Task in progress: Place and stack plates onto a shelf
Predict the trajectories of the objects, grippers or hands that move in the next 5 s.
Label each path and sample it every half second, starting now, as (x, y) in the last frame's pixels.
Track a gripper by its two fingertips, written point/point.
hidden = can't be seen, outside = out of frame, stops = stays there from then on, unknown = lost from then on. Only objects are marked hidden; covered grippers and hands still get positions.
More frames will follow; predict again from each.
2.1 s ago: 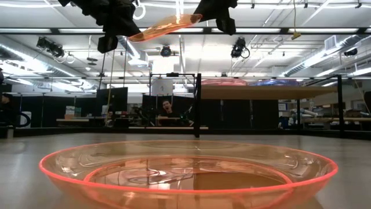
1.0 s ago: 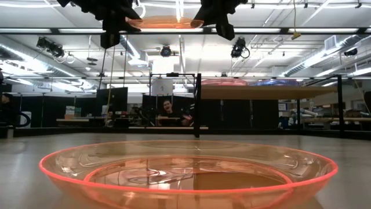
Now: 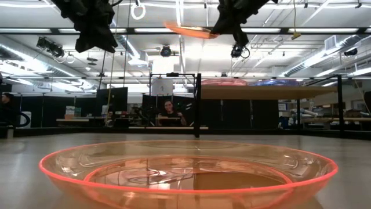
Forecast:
translucent orange plate: (191, 30) (216, 50) (221, 71) (224, 77) (224, 78) (225, 79) stops
robot's left gripper: (115, 52)/(117, 47) (115, 52)/(117, 47) (115, 52)/(117, 47) (115, 52)/(117, 47) (115, 52)/(117, 47) (115, 52)/(117, 47) (115, 52)/(117, 47) (115, 52)/(117, 47) (115, 52)/(117, 47) (106, 55)/(107, 49) (77, 51)/(78, 44)
robot's right gripper: (210, 35)/(210, 35) (234, 48)/(234, 48) (238, 67)/(238, 67) (238, 74)/(238, 75) (241, 76)/(241, 76) (241, 76)/(241, 76) (238, 75)/(239, 76) (237, 74)/(241, 76) (236, 73)/(242, 77) (238, 74)/(243, 77) (233, 69)/(238, 73)

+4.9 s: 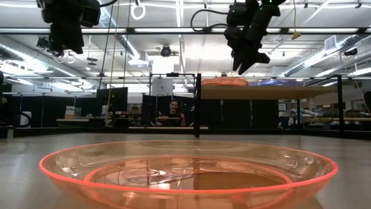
robot's left gripper: (81, 54)/(82, 47) (52, 41)/(52, 32) outside outside outside outside outside outside outside outside outside
robot's right gripper: (234, 70)/(239, 74) (228, 59)/(232, 65) (229, 44)/(232, 52) (223, 29)/(224, 39) stops

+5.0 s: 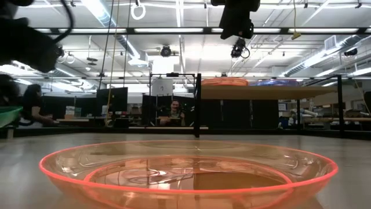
translucent green plate: (2, 117) (57, 119) (116, 116) (168, 88) (191, 58) (195, 53) (195, 52) (196, 53) (199, 57) (180, 96) (162, 135)
robot's left gripper: outside (51, 116)/(51, 116) (97, 116)/(97, 116) (152, 90)/(152, 90) (167, 73)/(167, 72) (168, 71)/(168, 71) (168, 71)/(168, 71) (168, 71)/(168, 71) (169, 69)/(170, 66) (174, 57)/(175, 52) (167, 63)/(167, 61)
robot's right gripper: (222, 28)/(223, 38) (203, 15)/(206, 26) (194, 19)/(198, 28) (194, 23)/(198, 31) (195, 26)/(199, 33) (204, 33)/(208, 41) (206, 31)/(209, 39) (207, 33)/(209, 38) stops

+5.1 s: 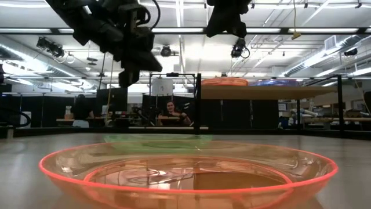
translucent green plate: (158, 143) (158, 143) (158, 143) (156, 143) (150, 142) (146, 142) (155, 136) (178, 123) (185, 114) (192, 104) (197, 99)
translucent orange plate: (188, 176) (188, 176) (188, 176) (189, 176) (189, 177) (191, 179) (197, 181) (202, 184) stops
robot's left gripper: (161, 71)/(162, 69) (119, 111)/(122, 106) (117, 129)/(121, 123) (119, 143)/(124, 138) (121, 143)/(125, 139) (123, 141)/(123, 140) (132, 135)/(132, 135) (157, 122)/(157, 122) (166, 111)/(166, 111) (169, 108)/(169, 108) (169, 108)/(169, 107)
robot's right gripper: (207, 34)/(209, 37) (209, 29)/(210, 32) (237, 46)/(239, 50) (257, 81)/(258, 84) (254, 91)/(255, 96) (241, 85)/(243, 92) (222, 77)/(227, 90) (218, 80)/(223, 92) (218, 80)/(223, 93) (220, 83)/(223, 91) (221, 87)/(223, 91)

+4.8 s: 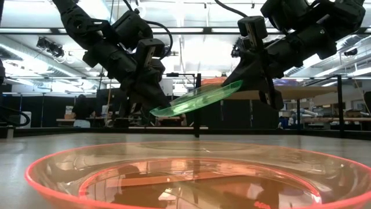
translucent green plate: (197, 99) (197, 98) (195, 95) (192, 86) (191, 80) (194, 75) (199, 70) (199, 62) (206, 19) (227, 4) (249, 6)
robot's left gripper: (169, 108)/(169, 108) (171, 106)/(172, 103) (171, 105)/(173, 99) (172, 86)/(174, 80) (171, 83)/(173, 76) (171, 83)/(172, 76) (170, 80)/(171, 73) (152, 85)/(153, 79) (127, 102)/(127, 98) (128, 106)/(129, 102) (129, 105)/(129, 101)
robot's right gripper: (221, 86)/(223, 90) (221, 86)/(222, 90) (221, 86)/(222, 90) (221, 88)/(221, 89) (218, 86)/(219, 86) (221, 89)/(221, 90) (224, 86)/(225, 86) (224, 85)/(224, 85) (221, 42)/(221, 43) (238, 13)/(238, 13) (260, 19)/(260, 19)

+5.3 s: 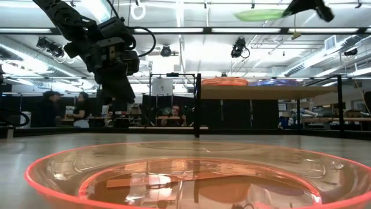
translucent green plate: (260, 15) (264, 50) (270, 67) (272, 70) (273, 71) (274, 72) (274, 74) (275, 77) (275, 83) stops
robot's left gripper: (133, 102)/(134, 98) (134, 102)/(134, 98) (133, 102)/(134, 98) (133, 102)/(134, 98) (133, 102)/(134, 98) (133, 102)/(134, 98) (134, 102)/(134, 98) (134, 102)/(134, 98) (134, 102)/(134, 98) (133, 102)/(133, 98) (127, 98)/(127, 92)
robot's right gripper: (281, 18)/(281, 18) (280, 43)/(280, 43) (286, 62)/(286, 62) (286, 62)/(286, 62) (287, 62)/(288, 62) (287, 66)/(287, 66) (286, 65)/(289, 66) (285, 65)/(290, 67) (283, 65)/(292, 67) (278, 61)/(286, 65) (272, 53)/(281, 59)

